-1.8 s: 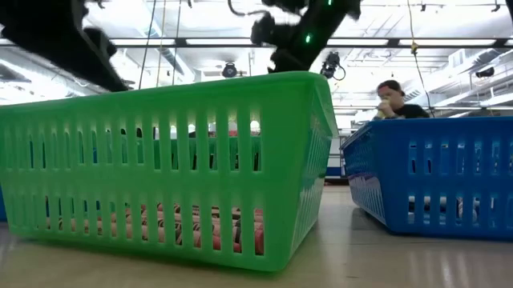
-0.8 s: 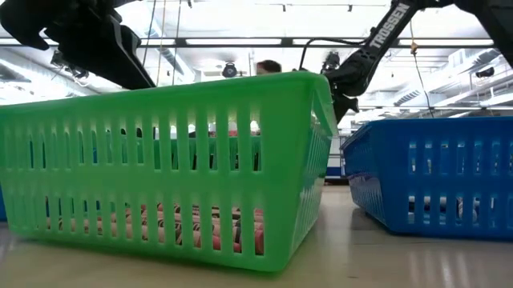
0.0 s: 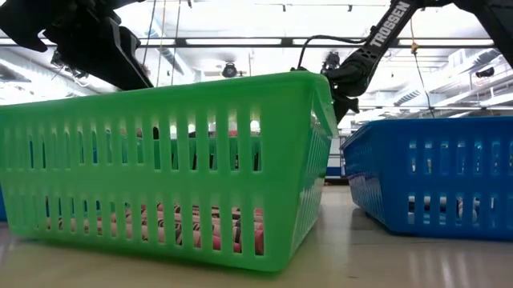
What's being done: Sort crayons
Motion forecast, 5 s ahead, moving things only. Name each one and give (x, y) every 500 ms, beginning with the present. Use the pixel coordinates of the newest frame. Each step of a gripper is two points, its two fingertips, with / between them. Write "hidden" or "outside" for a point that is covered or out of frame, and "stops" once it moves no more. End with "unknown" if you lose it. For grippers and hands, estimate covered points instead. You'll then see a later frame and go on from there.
robot's left gripper: (156, 95)/(150, 95) (156, 95)/(150, 95) (156, 95)/(151, 95) (173, 111)/(172, 112) (171, 117)/(169, 114) (180, 113)/(181, 109) (193, 116)/(194, 117) (197, 119)/(198, 121) stops
robot's right gripper: (277, 182)/(280, 181) (292, 195)/(293, 195) (290, 188)/(290, 188) (280, 165)/(280, 165) (274, 147)/(274, 147) (309, 167)/(310, 167) (327, 176)/(328, 175) (319, 176)/(319, 175) (324, 186)/(323, 184) (324, 189)/(322, 187) (320, 181)/(318, 178)

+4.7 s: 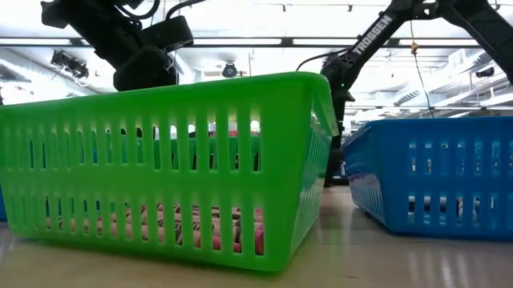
robot's left gripper: (197, 120)/(197, 122) (196, 120)/(196, 122) (196, 121)/(195, 123) (196, 121)/(196, 123) (196, 121)/(196, 123) (196, 121)/(196, 123) (194, 123)/(194, 124) (190, 127)/(189, 129) (173, 129)/(171, 132) (175, 121)/(173, 123) (191, 113)/(190, 115)
robot's right gripper: (322, 188)/(320, 185) (317, 180)/(316, 178) (314, 181)/(314, 179) (310, 181)/(311, 179) (318, 189)/(319, 188) (320, 189)/(320, 189) (315, 185)/(316, 185) (306, 177)/(306, 177) (281, 159)/(281, 159) (250, 133)/(250, 133) (240, 124)/(240, 124)

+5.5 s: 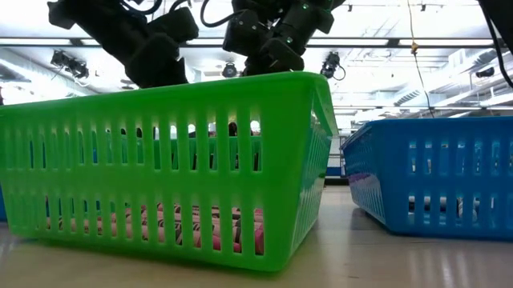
robot's left gripper: (205, 112)/(207, 113) (208, 110)/(209, 110) (207, 112)/(207, 112) (199, 118)/(199, 118) (163, 106)/(161, 104) (90, 109)/(87, 106) (84, 118)/(84, 114) (88, 135)/(90, 132) (87, 139)/(92, 128) (116, 113)/(119, 98) (167, 121)/(170, 113)
robot's right gripper: (233, 118)/(233, 118) (229, 115)/(229, 115) (228, 115)/(228, 116) (235, 112)/(234, 113) (251, 90)/(250, 91) (254, 87)/(255, 87) (253, 94)/(255, 93) (258, 105)/(259, 104) (257, 106)/(258, 104) (253, 104)/(255, 103) (258, 119)/(259, 118)

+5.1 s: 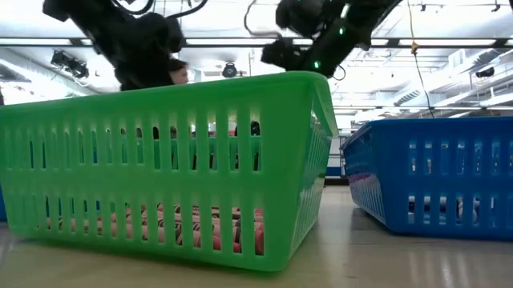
robot's left gripper: (178, 117)/(181, 111) (190, 114)/(194, 112) (194, 111)/(198, 108) (194, 111)/(198, 108) (192, 112)/(196, 110) (192, 113)/(196, 110) (191, 111)/(194, 109) (212, 112)/(213, 111) (224, 121)/(227, 120) (230, 114)/(234, 112) (235, 108)/(238, 106)
robot's right gripper: (261, 126)/(262, 124) (287, 156)/(289, 155) (298, 179)/(303, 178) (307, 189)/(312, 187) (309, 189)/(309, 189) (308, 187)/(308, 187) (299, 168)/(299, 168) (278, 140)/(278, 140) (268, 126)/(268, 126) (260, 116)/(260, 116) (251, 98)/(251, 98)

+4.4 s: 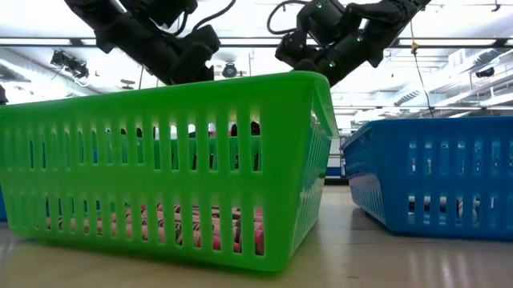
pink crayon: hidden hidden hidden hidden hidden (158, 78) (135, 86) (112, 94) hidden hidden hidden
robot's left gripper: (230, 114)/(233, 112) (234, 109)/(238, 106) (244, 94)/(248, 90) (246, 92)/(248, 89) (243, 97)/(244, 96) (193, 70)/(193, 67) (119, 68)/(117, 64) (111, 105)/(110, 103) (113, 123)/(112, 120) (123, 114)/(120, 107) (172, 128)/(173, 124)
robot's right gripper: (262, 118)/(262, 118) (254, 102)/(254, 102) (250, 95)/(250, 95) (251, 95)/(251, 95) (251, 94)/(251, 94) (286, 96)/(286, 97) (288, 104)/(289, 105) (285, 101)/(287, 102) stops

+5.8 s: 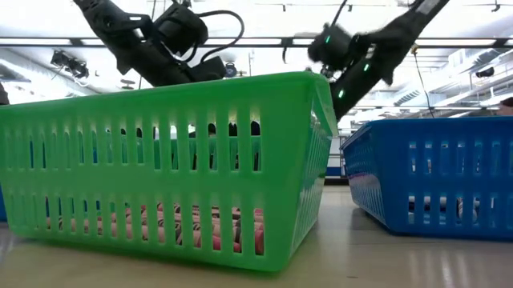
robot's left gripper: (231, 135)/(235, 134) (230, 135)/(233, 134) (232, 134)/(234, 131) (232, 133)/(234, 131) (233, 132)/(234, 130) (235, 129)/(236, 126) (236, 124)/(238, 121) (233, 121)/(235, 118) (230, 126)/(232, 123) (217, 143)/(218, 142) (220, 134)/(222, 132)
robot's right gripper: (288, 145)/(290, 145) (270, 168)/(272, 167) (269, 173)/(272, 172) (272, 175)/(275, 174) (277, 178)/(280, 178) (278, 184)/(281, 184) (280, 186)/(283, 185) (285, 186)/(285, 186) (285, 186)/(285, 186) (275, 161)/(276, 161) (273, 173)/(274, 173)

